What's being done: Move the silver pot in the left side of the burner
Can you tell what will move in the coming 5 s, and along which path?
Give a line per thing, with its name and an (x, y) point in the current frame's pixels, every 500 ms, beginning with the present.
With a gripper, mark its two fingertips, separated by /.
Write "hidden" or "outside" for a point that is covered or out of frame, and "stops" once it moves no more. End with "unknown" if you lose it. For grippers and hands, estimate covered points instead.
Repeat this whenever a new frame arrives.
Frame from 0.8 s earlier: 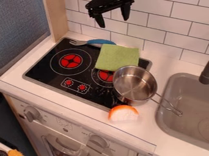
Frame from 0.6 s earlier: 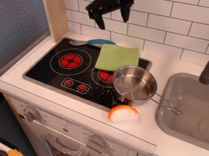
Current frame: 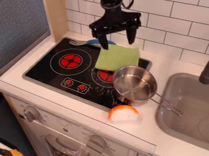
silver pot: (136, 86) (136, 86) (136, 86) (137, 86) (142, 85) (144, 80) (139, 67) (116, 50) (82, 48) (60, 54) (55, 57)
black robot gripper: (106, 49)/(131, 44) (104, 73)/(131, 72) (105, 84)/(132, 85) (110, 89)/(127, 89) (117, 90)/(123, 90) (118, 85)/(124, 84) (112, 74)/(119, 73) (90, 59)/(96, 57) (60, 58)/(66, 56) (39, 65)/(45, 62) (34, 67)/(41, 64)

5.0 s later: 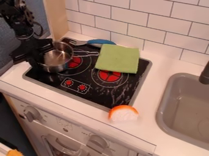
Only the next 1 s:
black robot gripper: (34, 67)/(41, 64) (31, 60)/(44, 56) (28, 53)/(48, 47)

